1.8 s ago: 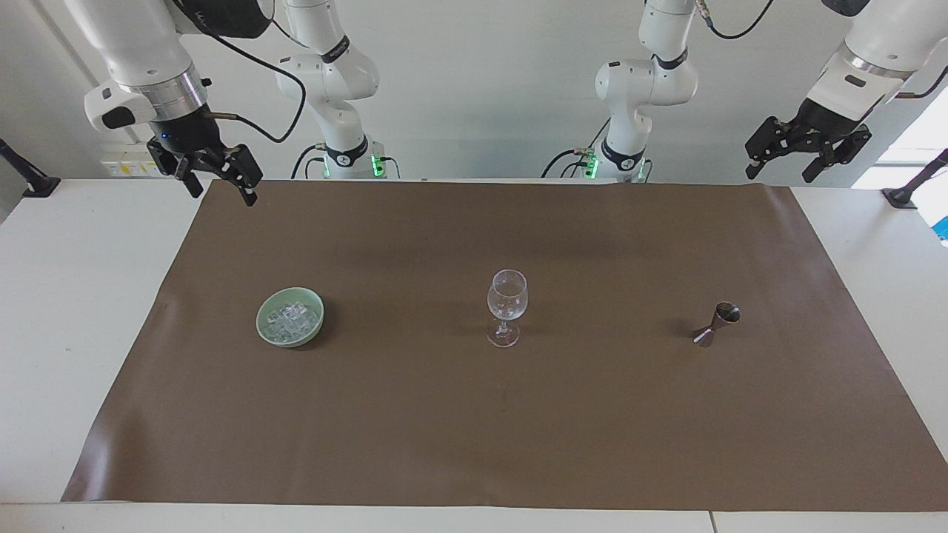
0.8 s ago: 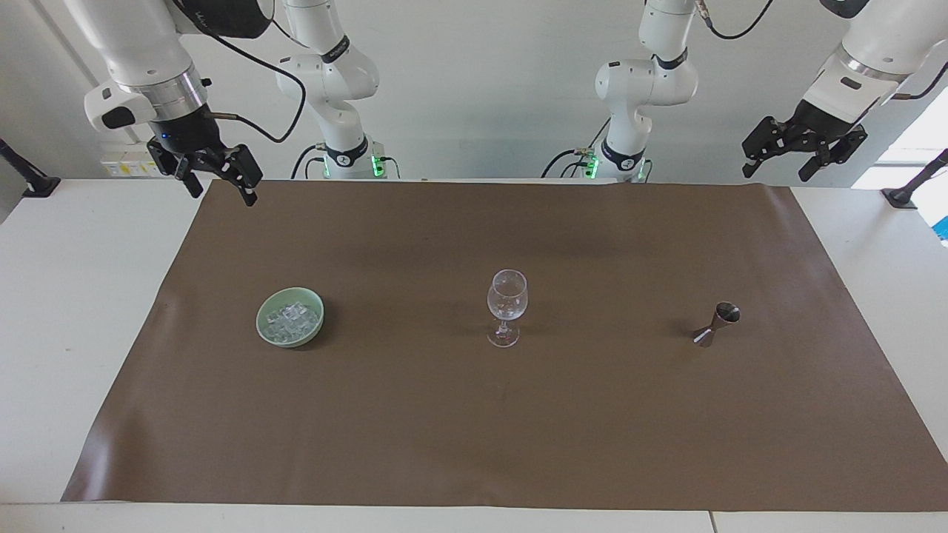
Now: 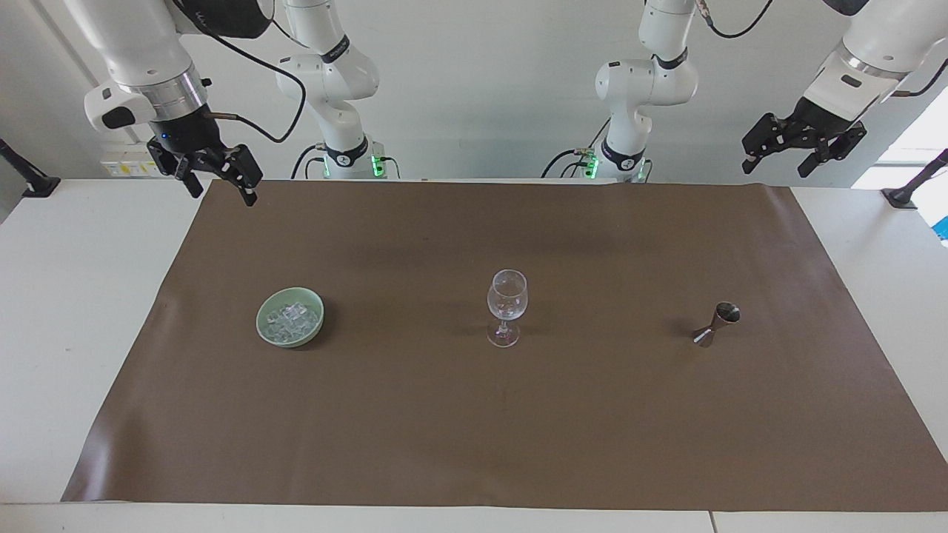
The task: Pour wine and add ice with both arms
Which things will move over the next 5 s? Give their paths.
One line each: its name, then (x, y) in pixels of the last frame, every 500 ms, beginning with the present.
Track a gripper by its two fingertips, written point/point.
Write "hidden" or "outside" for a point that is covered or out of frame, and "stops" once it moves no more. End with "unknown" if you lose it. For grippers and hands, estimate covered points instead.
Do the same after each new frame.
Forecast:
robot's left gripper: (750, 170)/(802, 172) (749, 166)/(801, 169) (741, 180)/(791, 183) (737, 179)/(788, 183) (741, 180)/(793, 184) (749, 189)/(802, 194) (748, 189)/(801, 194) (748, 202)/(802, 206) (767, 237)/(821, 238) (775, 271)/(822, 269) (775, 295)/(810, 285)

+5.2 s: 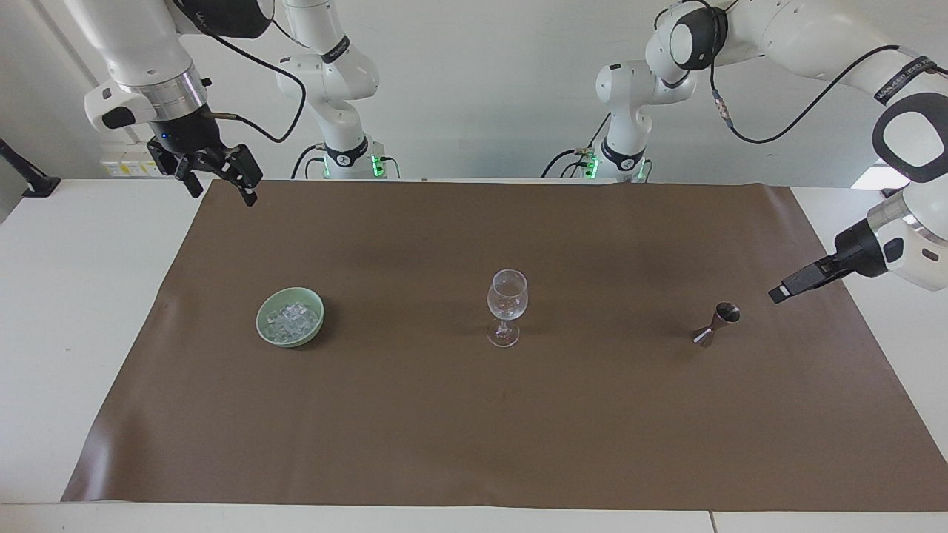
robot's left gripper: (776, 297)/(806, 285) (776, 310)/(789, 288) (778, 322)/(773, 289) (784, 331)/(768, 295) (770, 335)/(750, 299) (771, 334)/(746, 298) (745, 344)/(723, 308) (726, 342)/(704, 307) (726, 341)/(703, 307) (721, 342)/(698, 308) (714, 338)/(699, 317)

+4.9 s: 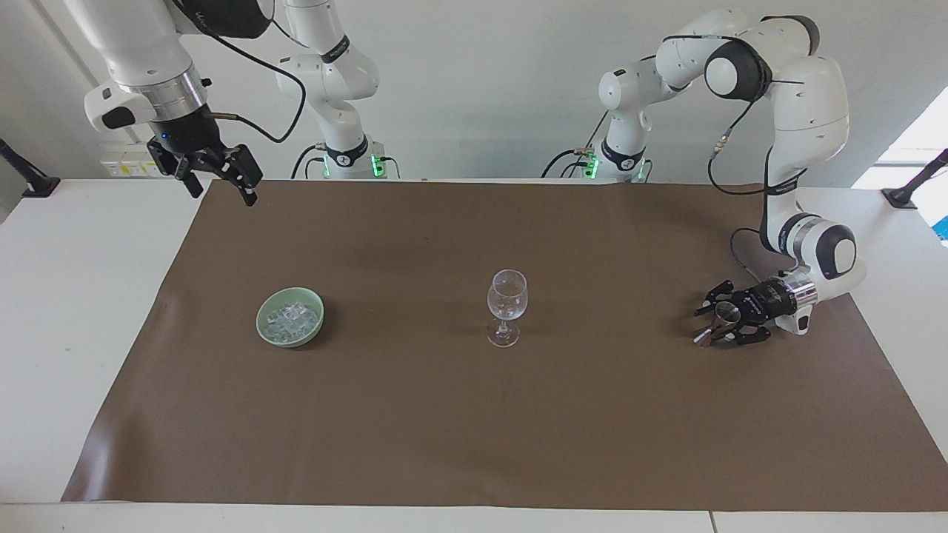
metal jigger: (717, 324) (714, 321) (715, 321) (717, 313) (693, 298) (663, 289) (623, 278) (582, 274) (566, 276) (545, 279) (545, 282)
robot's left gripper: (715, 338)/(699, 316) (710, 332)/(703, 323) (711, 331)/(705, 323) (715, 325)/(710, 317) (688, 309)/(683, 300) (655, 302)/(651, 293) (615, 290)/(611, 281) (578, 286)/(574, 278) (563, 290)/(559, 281) (544, 292)/(540, 285) (546, 297)/(543, 290)

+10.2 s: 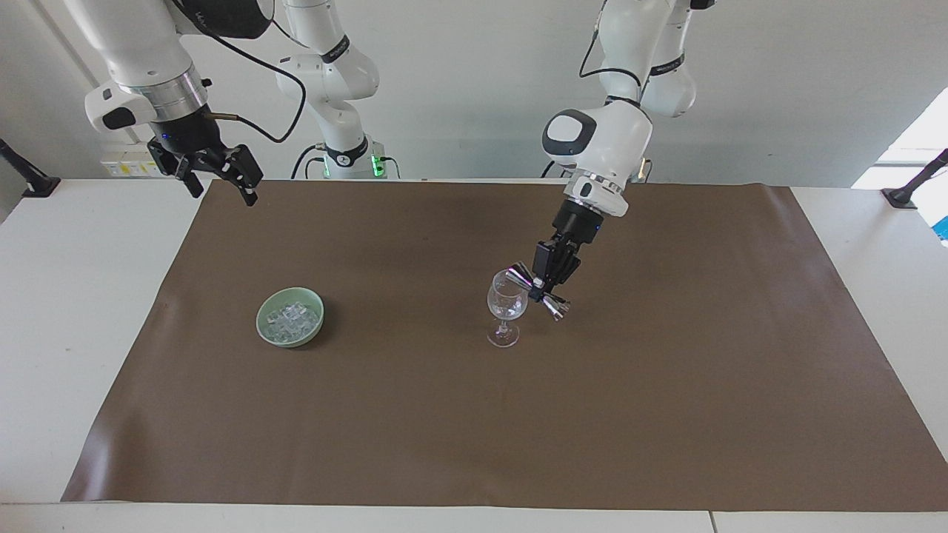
metal jigger: (536, 290) (535, 290) (535, 291) (547, 295) (576, 302) (622, 299) (669, 295) (715, 306) (746, 318) (751, 321) (724, 315)
robot's left gripper: (535, 301)/(540, 302) (533, 300)/(538, 301) (533, 299)/(537, 300) (543, 306)/(544, 305) (574, 316)/(572, 312) (626, 311)/(621, 306) (669, 308)/(663, 302) (716, 320)/(709, 313) (743, 334)/(734, 326) (753, 338)/(744, 330) (717, 328)/(710, 320)
robot's right gripper: (200, 194)/(250, 202) (208, 200)/(257, 207) (208, 201)/(258, 208) (219, 221)/(268, 226) (234, 259)/(283, 261) (251, 297)/(298, 296) (266, 311)/(310, 307) (270, 311)/(312, 307) (276, 312)/(304, 310) stops

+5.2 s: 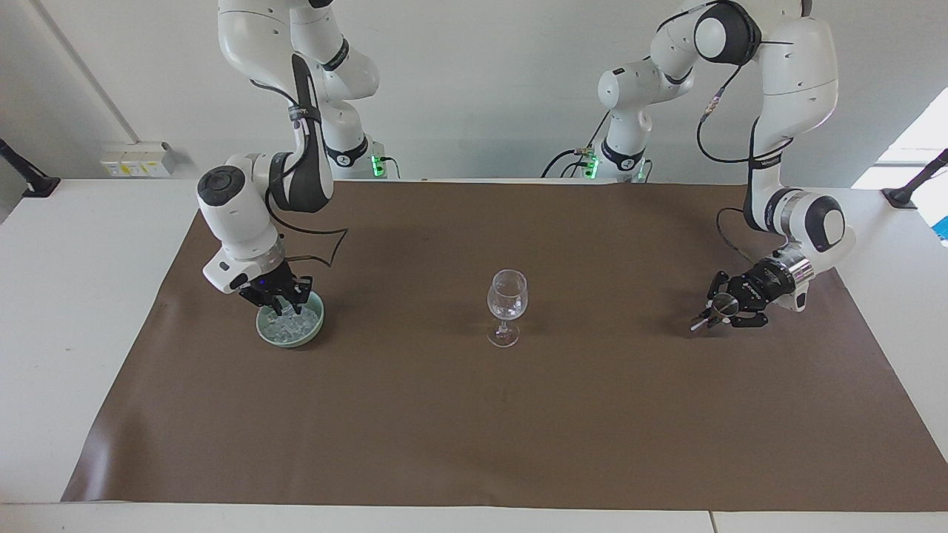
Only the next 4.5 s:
metal jigger: (715, 314) (699, 314) (692, 319) stops
clear ice cube: (289, 312) (289, 312) (282, 307) (286, 292) (311, 278) (341, 267) (401, 268) (477, 265) (504, 270) (509, 279)
robot's left gripper: (711, 326)/(705, 318) (695, 325)/(688, 317) (690, 330)/(683, 322) (687, 333)/(680, 326) (687, 335)/(679, 325) (704, 343)/(678, 314) (716, 335)/(686, 303) (730, 322)/(706, 290) (753, 313)/(738, 284) (763, 295)/(759, 271)
robot's right gripper: (280, 313)/(298, 311) (281, 313)/(297, 312) (275, 309)/(291, 308) (271, 290)/(288, 290) (306, 281)/(323, 282) (333, 266)/(350, 268) (395, 265)/(412, 267) (471, 265)/(487, 266) (498, 268)/(513, 270) (503, 278)/(519, 280)

